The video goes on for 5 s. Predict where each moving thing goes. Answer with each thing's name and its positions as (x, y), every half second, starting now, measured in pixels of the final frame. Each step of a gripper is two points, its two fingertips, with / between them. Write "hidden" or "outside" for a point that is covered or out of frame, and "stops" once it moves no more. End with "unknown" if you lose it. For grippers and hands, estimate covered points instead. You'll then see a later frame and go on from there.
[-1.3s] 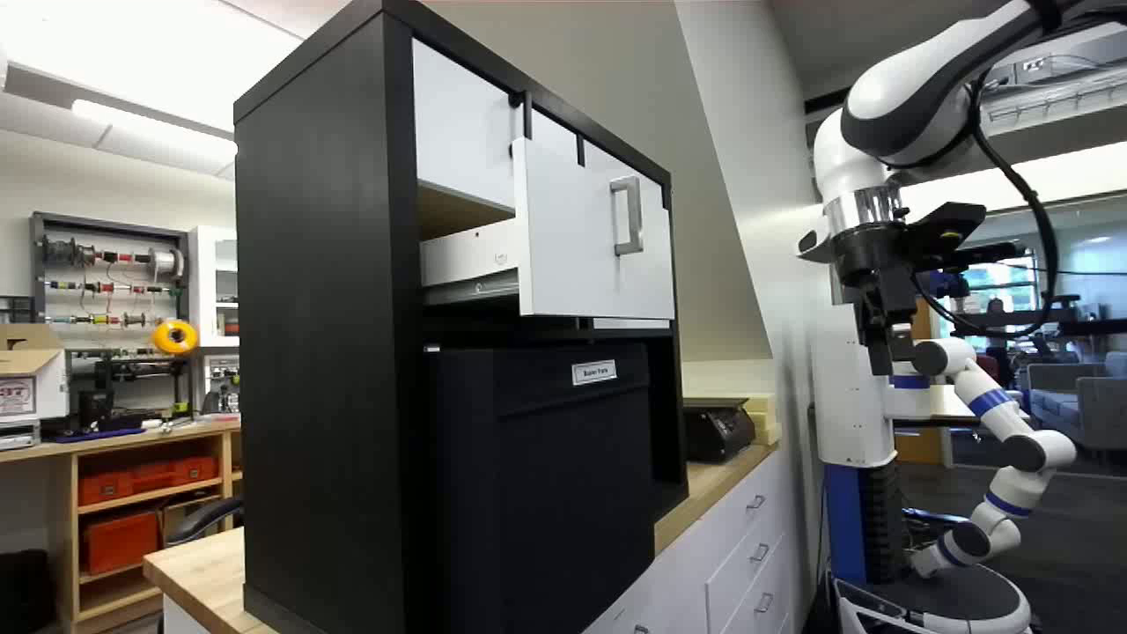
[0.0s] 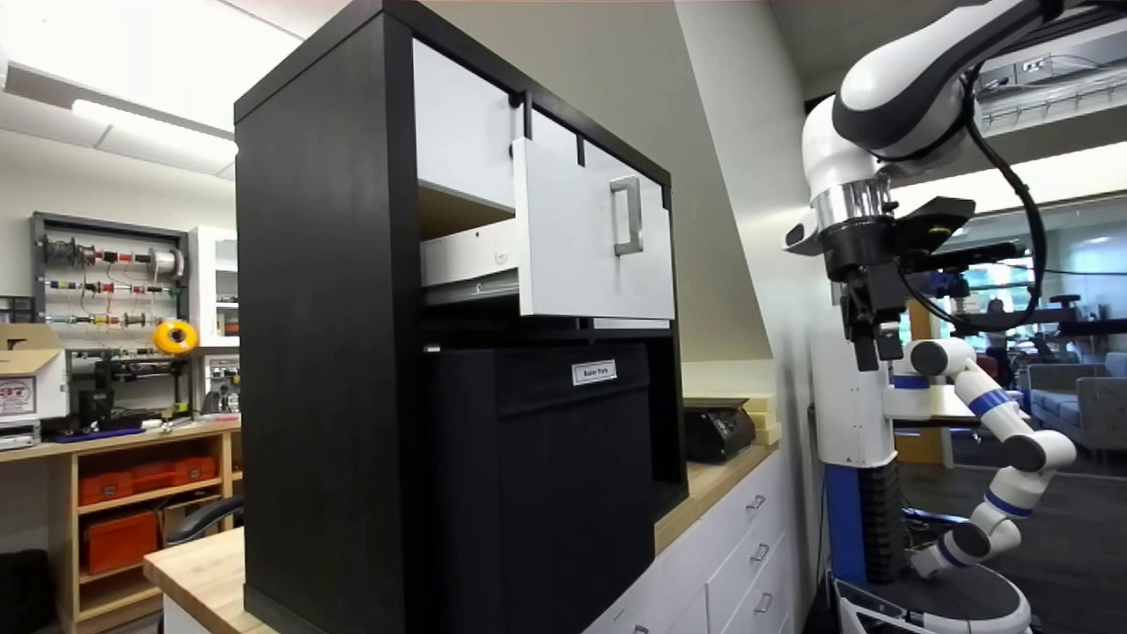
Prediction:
gripper: (870, 371)/(891, 362) (831, 351)/(840, 346) (797, 319)/(794, 314) (753, 296)/(739, 291) (712, 266)/(692, 258) (696, 230)/(673, 217) (677, 219)/(650, 204) (657, 238)/(628, 228) (643, 244)/(622, 238) (635, 246)/(629, 244) (630, 246)/(625, 245)

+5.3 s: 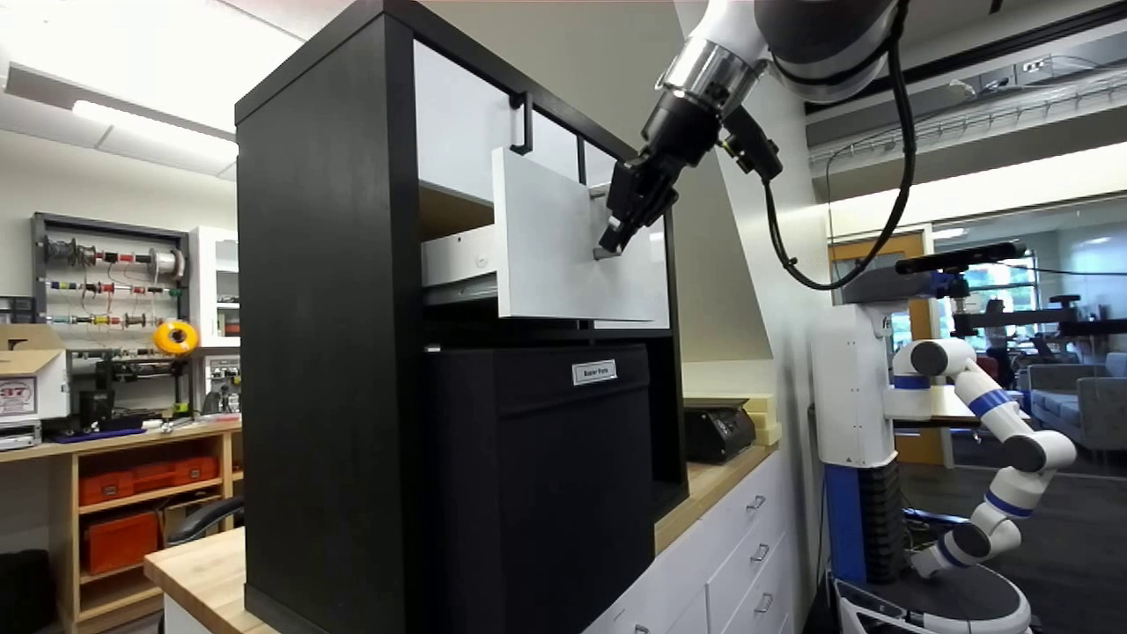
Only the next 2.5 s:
white drawer with silver handle: (548, 245) (524, 253) (504, 261) stops
gripper: (612, 250)/(607, 248) (565, 259)/(560, 258) (533, 268)/(527, 267) (580, 290)/(562, 291) (642, 268)/(617, 271) (671, 262)/(649, 263)

